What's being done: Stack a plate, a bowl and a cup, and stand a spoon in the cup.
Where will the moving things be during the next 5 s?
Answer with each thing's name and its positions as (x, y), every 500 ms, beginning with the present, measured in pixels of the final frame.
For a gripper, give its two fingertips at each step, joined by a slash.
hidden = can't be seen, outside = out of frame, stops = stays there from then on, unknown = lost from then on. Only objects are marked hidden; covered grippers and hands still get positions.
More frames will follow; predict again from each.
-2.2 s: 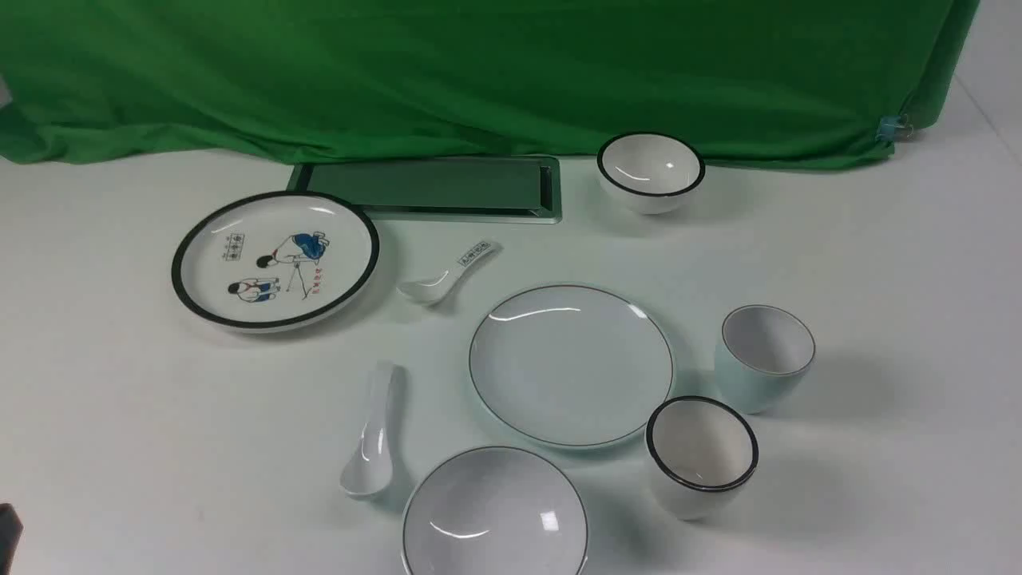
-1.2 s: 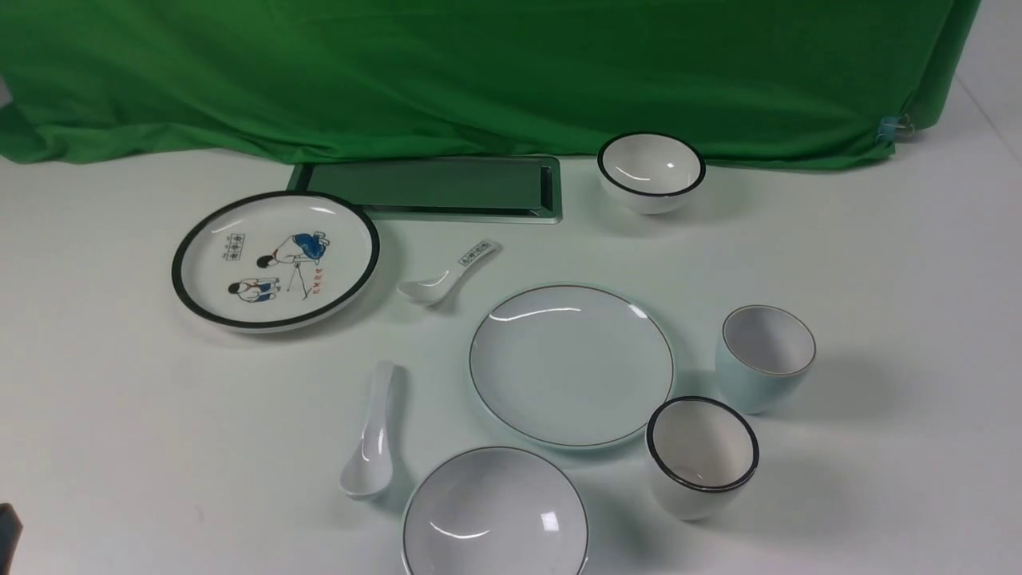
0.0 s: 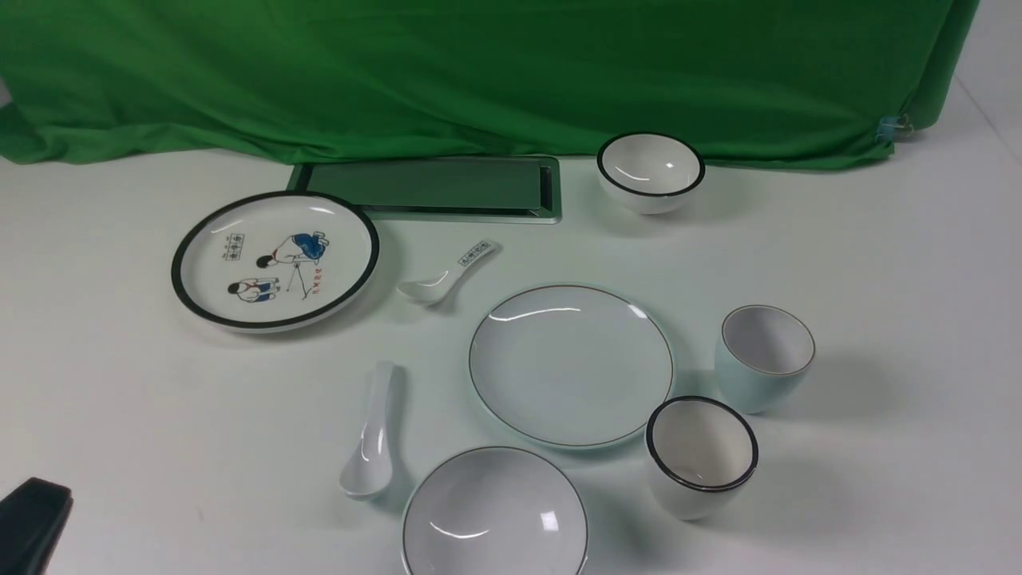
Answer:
pale blue thin-rimmed bowl: (495, 522) (495, 522) (495, 522) (495, 522) (511, 463) (550, 345) (577, 349) stops
pale blue cup: (763, 358) (763, 358) (763, 358) (763, 358) (763, 358) (763, 358) (763, 358) (763, 358) (703, 298) (615, 301) (579, 326)
robot's left gripper: (49, 496)/(49, 495) (36, 394)/(36, 394) (290, 479)/(293, 482) (398, 454)/(450, 495) (455, 491)/(458, 493) (497, 291)/(499, 292) (524, 322)/(528, 323) (469, 256)/(506, 270) (326, 282)/(333, 286) (310, 342)/(331, 352) (330, 360)/(382, 373)
robot's right gripper: outside outside (960, 468)/(961, 467) (881, 510)/(883, 508) (864, 459)/(867, 455) (877, 361)/(881, 357) (888, 339)/(890, 338) (767, 338)/(825, 313) (765, 282)/(773, 278) (609, 296)/(616, 291) (591, 312)/(614, 299)

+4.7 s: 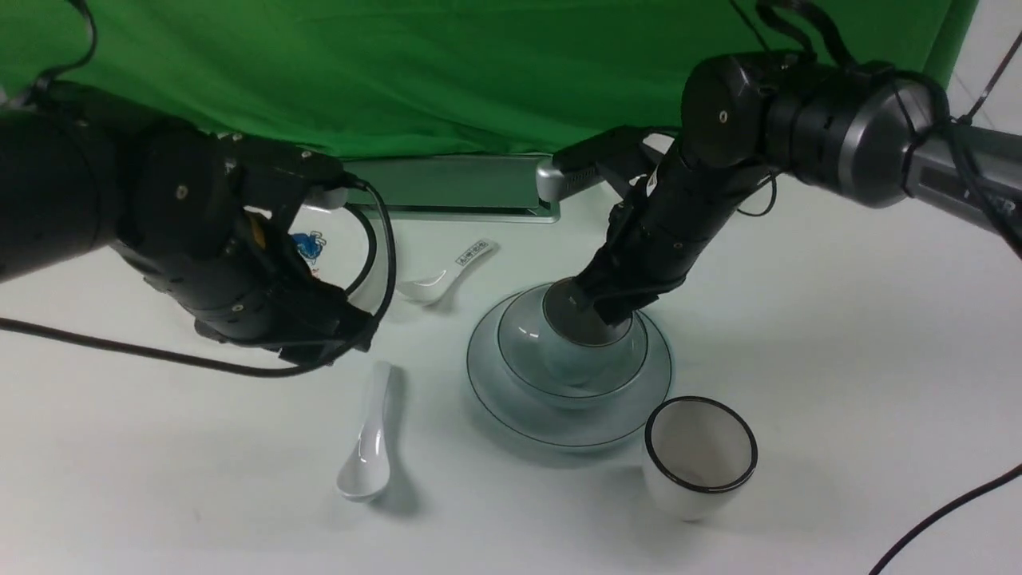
plain white ceramic spoon: (369, 436) (369, 436) (359, 412) (436, 369) (514, 326) (591, 283) stops
robot's left gripper: (290, 336)/(331, 350) (360, 391)/(409, 401) (389, 382)/(401, 384) (606, 164)/(619, 169) (626, 214)/(638, 220) (531, 207)/(570, 229) (161, 360)/(161, 360) (5, 485)/(5, 485) outside stops
robot's right gripper: (601, 311)/(607, 307) (600, 282)/(635, 258) (691, 132)/(727, 104) (843, 141)/(877, 111) (856, 228)/(888, 199) (867, 231)/(899, 202) (923, 289)/(941, 274) outside outside outside outside

